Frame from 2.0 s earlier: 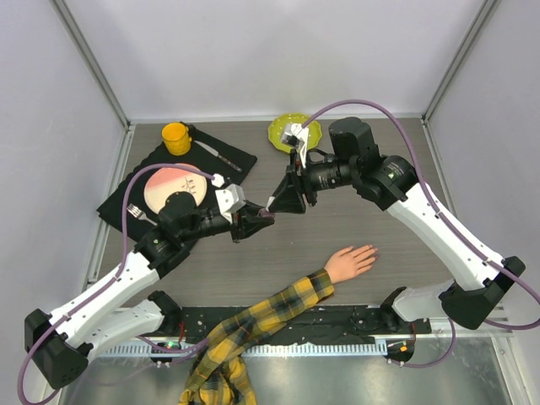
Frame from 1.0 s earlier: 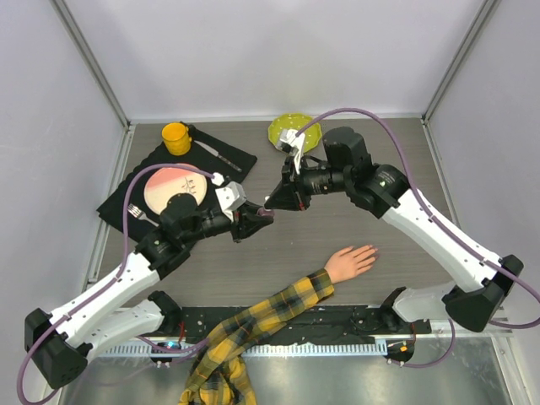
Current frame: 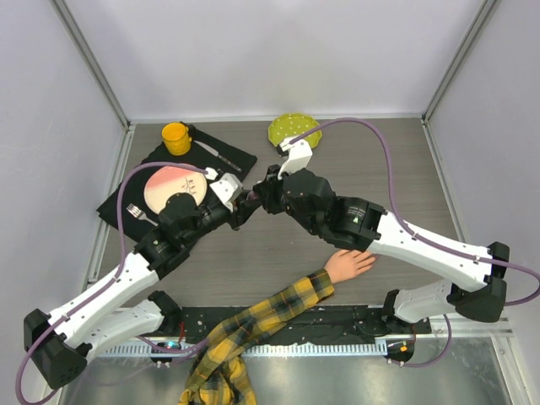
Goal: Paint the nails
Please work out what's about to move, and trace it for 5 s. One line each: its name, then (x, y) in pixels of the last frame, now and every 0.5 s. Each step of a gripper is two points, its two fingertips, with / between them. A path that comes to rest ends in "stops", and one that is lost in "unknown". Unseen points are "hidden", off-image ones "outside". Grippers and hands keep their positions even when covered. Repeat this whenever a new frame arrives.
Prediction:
purple nail polish bottle: (251, 197) hidden (266, 211) (266, 216) (266, 216) (256, 209) hidden (256, 202) (270, 222) hidden hidden
white nail polish brush cap: hidden hidden (270, 203) (272, 207) hidden hidden hidden (258, 195) (273, 215) hidden hidden
robot's left gripper: (257, 192)/(262, 198) (261, 195)/(266, 201) (271, 212)/(274, 218) (273, 216)/(275, 222) (273, 218)/(275, 224) (263, 208)/(267, 213) (258, 203)/(262, 209) (257, 198)/(262, 204) (277, 226)/(278, 233) (278, 230)/(278, 237) (276, 225)/(277, 232)
robot's right gripper: (257, 188)/(260, 187) (251, 197)/(271, 188) (275, 197)/(284, 186) (267, 213)/(273, 201) (268, 209)/(269, 207) (259, 202)/(262, 200) (256, 195)/(260, 194) (257, 201)/(281, 191) (273, 213)/(284, 195) (270, 227)/(274, 214) (270, 221)/(270, 218)

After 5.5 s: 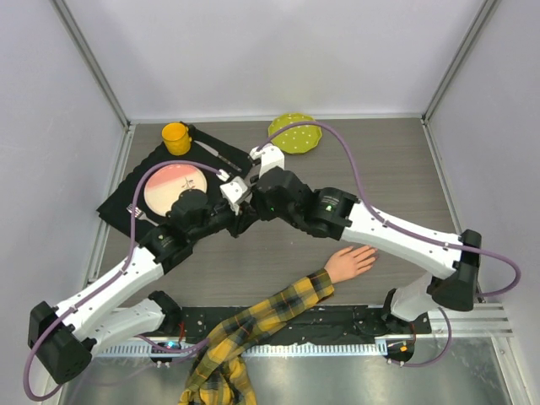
purple nail polish bottle: hidden hidden (262, 212) (271, 234) (271, 235) (271, 233) (270, 230) hidden hidden (257, 209) (269, 226)
white nail polish brush cap: hidden hidden (264, 205) (271, 228) (272, 229) (272, 226) (272, 223) hidden hidden (258, 203) (272, 220)
robot's left gripper: (259, 209)/(263, 214) (258, 206)/(262, 211) (266, 211)/(269, 217) (277, 235)/(277, 242) (277, 237)/(277, 244) (277, 235)/(277, 242) (278, 233)/(278, 241) (268, 213)/(271, 220) (258, 208)/(262, 214) (261, 208)/(264, 214) (277, 229)/(277, 237)
robot's right gripper: (254, 203)/(257, 201) (249, 203)/(264, 198) (264, 215)/(282, 198) (273, 222)/(278, 207) (276, 224)/(281, 205) (275, 233)/(278, 217) (270, 230)/(271, 225) (259, 213)/(263, 209) (252, 205)/(259, 202) (268, 220)/(284, 206) (268, 231)/(277, 212)

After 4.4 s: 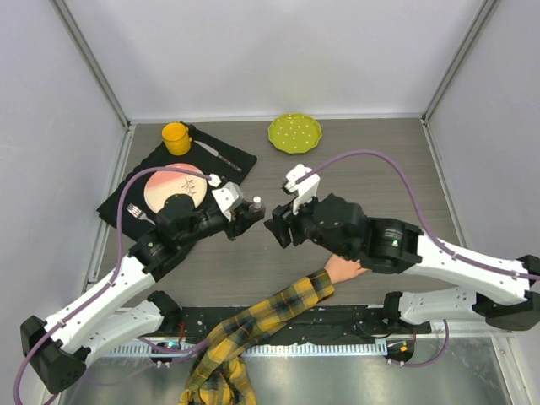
purple nail polish bottle: (256, 208) (269, 225) (269, 228) (262, 215) hidden (254, 207) (263, 218) (266, 223) hidden hidden (257, 211)
white nail polish brush cap: (256, 201) (272, 220) (271, 222) (265, 207) hidden (256, 201) (266, 212) (269, 217) hidden hidden (259, 205)
robot's left gripper: (260, 207)/(264, 213) (277, 229)/(277, 236) (277, 232)/(277, 240) (273, 223)/(274, 230) (254, 209)/(258, 214) (254, 203)/(258, 208) (272, 221)/(274, 229) (274, 227)/(275, 234) (272, 224)/(274, 231) (258, 211)/(262, 217) (263, 212)/(266, 218)
robot's right gripper: (266, 221)/(281, 207) (268, 230)/(278, 211) (269, 230)/(273, 220) (267, 220)/(268, 217) (252, 205)/(256, 204) (261, 212)/(279, 201) (268, 223)/(279, 208) (265, 225)/(270, 214) (266, 221)/(267, 217) (253, 206)/(257, 204) (256, 215)/(277, 201)

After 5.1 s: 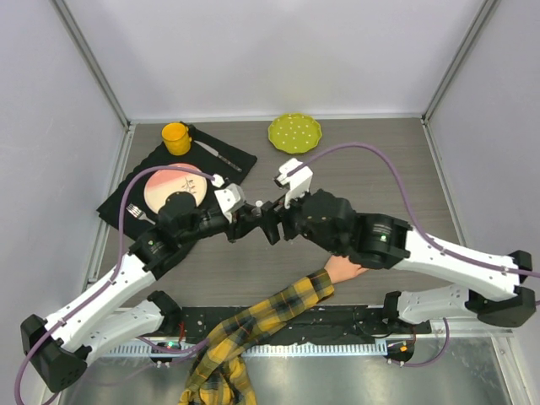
purple nail polish bottle: (257, 211) (267, 227) (266, 228) (264, 223) hidden (261, 214) (267, 227) (267, 229) hidden (263, 215) (264, 218)
white nail polish brush cap: (259, 205) (269, 221) (269, 223) hidden hidden (263, 208) (268, 220) (268, 221) hidden (263, 209) (265, 212)
robot's left gripper: (263, 212)/(266, 219) (274, 229)/(275, 236) (275, 233)/(276, 241) (270, 221)/(272, 228) (256, 212)/(260, 218) (267, 215)/(269, 221) (274, 229)/(275, 236) (274, 232)/(275, 239) (264, 215)/(267, 222) (264, 213)/(267, 220) (270, 219)/(272, 226)
robot's right gripper: (257, 217)/(279, 201) (269, 229)/(279, 211) (265, 231)/(268, 222) (262, 219)/(264, 215) (252, 206)/(256, 204) (261, 216)/(279, 202) (269, 226)/(277, 213) (266, 225)/(267, 223) (259, 211)/(262, 209) (261, 210)/(275, 201) (267, 215)/(278, 203)

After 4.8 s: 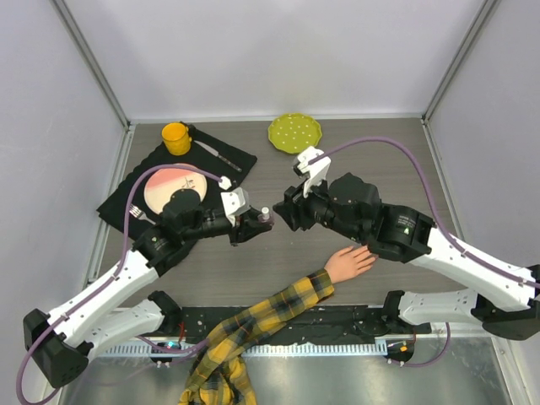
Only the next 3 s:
robot's left gripper: (269, 218)/(271, 225) (270, 220)/(272, 227) (271, 221)/(273, 228) (255, 195)/(272, 224) (237, 182)/(261, 207) stops
robot's right gripper: (274, 206)/(285, 196) (262, 220)/(269, 212) (264, 217)/(268, 212) (289, 190)/(293, 187) (370, 186)/(374, 188) (365, 187)/(369, 189) (360, 183)/(368, 186)

